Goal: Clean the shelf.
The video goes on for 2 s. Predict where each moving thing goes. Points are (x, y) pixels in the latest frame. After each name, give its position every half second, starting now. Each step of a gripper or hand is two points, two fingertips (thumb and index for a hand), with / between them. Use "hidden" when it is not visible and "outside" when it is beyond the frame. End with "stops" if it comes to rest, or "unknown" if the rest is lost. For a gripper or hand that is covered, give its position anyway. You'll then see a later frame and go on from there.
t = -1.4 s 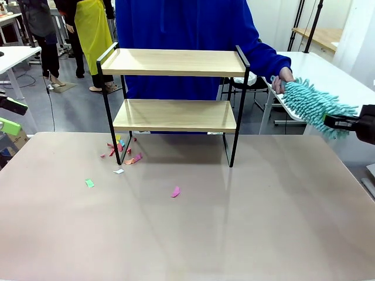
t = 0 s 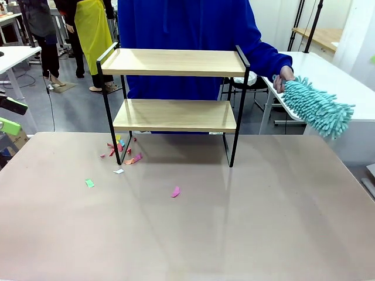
turquoise fluffy duster: (315, 106) (317, 106) (318, 105) (301, 109) (277, 115)
human hand: (292, 81)/(283, 91) (293, 81)/(284, 91) (294, 81)/(286, 91) (276, 89)/(270, 97) (252, 101)/(248, 104)
robot's right gripper: outside/(374, 58) outside stops

